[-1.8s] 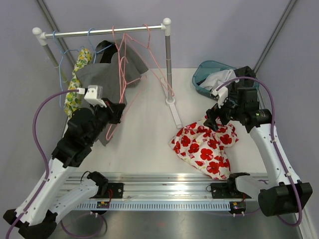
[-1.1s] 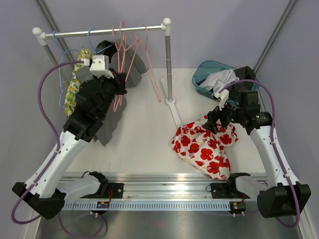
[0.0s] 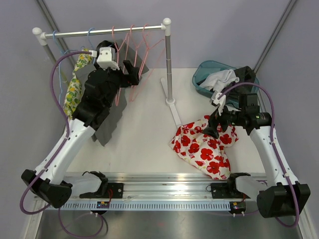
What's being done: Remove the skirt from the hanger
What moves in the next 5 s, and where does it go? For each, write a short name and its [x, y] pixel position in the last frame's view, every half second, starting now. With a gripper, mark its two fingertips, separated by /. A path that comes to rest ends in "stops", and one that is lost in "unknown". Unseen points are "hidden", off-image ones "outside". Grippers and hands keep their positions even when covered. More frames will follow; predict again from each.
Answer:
red floral skirt: [204, 147] [204, 147] [204, 141] [204, 127] [217, 88] [227, 67] [227, 77] [226, 80] stops
robot's left gripper: [119, 68]/[137, 67] [106, 100]/[126, 106] [105, 119]/[123, 124] [104, 122]/[122, 128] [104, 123]/[122, 128] [103, 123]/[121, 128] [104, 122]/[121, 127] [102, 115]/[120, 120] [96, 86]/[117, 88] [84, 61]/[102, 56] [87, 54]/[95, 52]
robot's right gripper: [203, 131]/[210, 117] [207, 140]/[212, 127] [207, 140]/[207, 126] [203, 126]/[203, 126] [227, 60]/[227, 60] [248, 43]/[248, 43] [232, 69]/[232, 69] [222, 88]/[224, 88] [226, 79]/[239, 73] [211, 110]/[219, 103] [207, 122]/[213, 115]

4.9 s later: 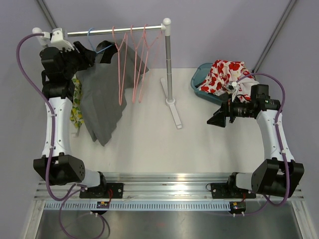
pink wire hanger: [137, 64] [136, 63] [135, 63] [133, 62] [134, 63] [137, 64] [139, 63] [139, 62] [141, 60] stops
gray skirt: [107, 87] [107, 84] [108, 78] [111, 98] [119, 127] [132, 144] [141, 149] [150, 149] [155, 147] [162, 146] [185, 133]
blue wire hanger: [98, 58] [98, 57] [97, 51] [98, 72] [105, 106] [117, 126] [143, 133] [162, 131] [162, 124] [154, 114] [150, 97]
robot's left gripper: [86, 54]/[95, 52] [96, 57]/[101, 57] [100, 52]/[101, 52] [97, 66]/[98, 66] [107, 113]/[107, 113] [121, 128]/[121, 128] [144, 138]/[144, 138] [165, 132]/[165, 132] [161, 131]/[161, 131] [153, 130]/[153, 130] [161, 113]/[161, 113]
robot's right gripper: [207, 122]/[213, 115] [207, 122]/[213, 114] [208, 122]/[213, 114] [208, 122]/[214, 114] [208, 122]/[214, 114] [208, 123]/[213, 115] [193, 127]/[195, 116] [181, 124]/[189, 112] [191, 109]/[191, 109] [204, 105]/[204, 105] [210, 82]/[210, 82]

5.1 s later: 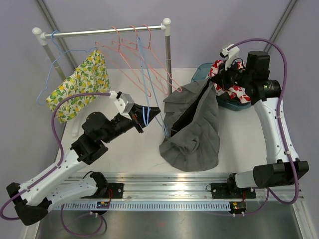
blue wire hanger: [150, 92] [138, 105] [168, 144] [170, 155] [170, 151] [176, 146] [172, 141] [113, 100] [97, 93] [86, 69] [103, 61]
robot's left gripper: [160, 109]/[160, 109] [145, 122]/[145, 122] [167, 159]/[167, 159] [174, 163]/[174, 163] [165, 148]/[169, 163] [156, 146]/[158, 158] [154, 147]/[154, 147] [105, 121]/[105, 121] [93, 113]/[93, 113] [93, 80]/[93, 80] [108, 70]/[108, 70]
robot's right gripper: [212, 79]/[212, 79] [202, 122]/[207, 111] [197, 135]/[192, 113] [186, 146]/[181, 136] [187, 143]/[187, 143] [188, 143]/[188, 143] [192, 147]/[190, 128] [208, 112]/[220, 98] [204, 118]/[215, 107] stops

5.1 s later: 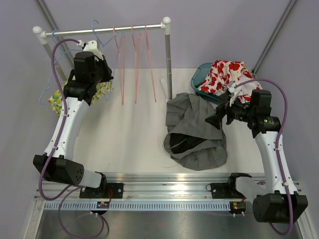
pink wire hanger: [137, 64] [138, 64] [138, 64] [139, 63] [141, 61] stops
gray skirt: [196, 132] [196, 132] [196, 132] [197, 117] [198, 102] [222, 61] [226, 77] [227, 82] stops
blue wire hanger: [108, 59] [110, 65] stops
robot's left gripper: [110, 70]/[111, 70] [105, 75]/[118, 73] [90, 102]/[110, 101] [93, 116]/[111, 115] [92, 119]/[110, 118] [93, 120]/[111, 120] [91, 120]/[109, 120] [82, 104]/[101, 101] [75, 82]/[95, 75] [50, 74]/[65, 63] [45, 67]/[61, 59]
robot's right gripper: [206, 119]/[216, 108] [205, 130]/[211, 115] [197, 153]/[194, 136] [196, 143]/[197, 135] [200, 105]/[200, 105] [240, 41]/[240, 41] [244, 72]/[244, 72] [227, 93]/[230, 91] [230, 81]/[244, 74] [207, 125]/[210, 118] [207, 127]/[209, 119]

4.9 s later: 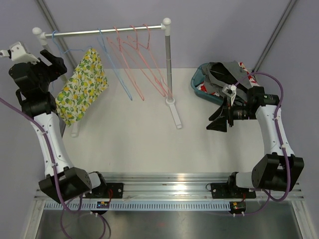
pink wire hanger: [141, 60] [141, 61] [140, 61] [139, 64] [135, 65] [133, 65] [132, 62] [131, 61] [131, 62] [132, 63] [134, 63]
blue wire hanger: [67, 68] [70, 69] [78, 71] [79, 71] [76, 69] [77, 70] [83, 68] [72, 61] [70, 77] [92, 116] [105, 122]
lemon print skirt: [82, 88] [84, 89] [90, 93] [95, 91] [93, 89] [92, 87] [98, 86] [86, 81] [91, 92] [108, 131] [119, 137]
robot's left gripper: [44, 67]/[60, 58] [59, 71]/[66, 69] [64, 64]/[70, 63] [71, 74]/[77, 72] [71, 76]/[84, 74] [76, 70]/[77, 70] [78, 72]/[80, 72] [75, 71]/[75, 71] [72, 79]/[72, 79] [101, 115]/[101, 115] [109, 127]/[109, 127]
robot's right gripper: [207, 127]/[209, 119] [207, 127]/[209, 118] [208, 127]/[210, 118] [208, 126]/[210, 117] [208, 126]/[210, 117] [208, 125]/[210, 116] [209, 124]/[211, 114] stops

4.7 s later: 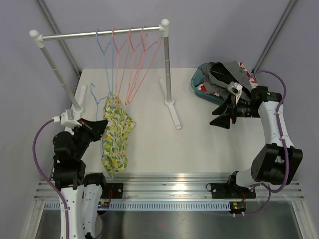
pink wire hanger: [133, 63] [135, 63] [137, 63] [138, 63] [138, 60] [139, 60] [139, 60] [138, 60] [138, 61] stops
blue wire hanger: [102, 119] [109, 125] [116, 130] [119, 127] [134, 125] [144, 117] [142, 119] [132, 124] [129, 128] [117, 127] [101, 117]
lemon print skirt: [116, 134] [122, 140] [127, 146] [126, 145] [138, 142] [148, 135] [170, 132] [193, 110] [213, 111] [207, 126] [198, 137]
robot's left gripper: [106, 120]/[106, 120] [114, 129]/[114, 129] [122, 136]/[122, 136] [123, 129]/[123, 129] [137, 129]/[137, 129] [153, 121]/[153, 121] [141, 122]/[141, 122] [128, 128]/[129, 128] [122, 132]/[122, 132] [111, 134]/[112, 134] [95, 122]/[96, 122]
robot's right gripper: [210, 123]/[212, 113] [210, 122]/[212, 112] [193, 134]/[192, 123] [160, 130]/[165, 118] [157, 132]/[164, 124] [162, 123]/[162, 123] [182, 111]/[182, 111] [214, 84]/[214, 84] [229, 71]/[229, 71] [211, 105]/[211, 105] [202, 121]/[210, 112]

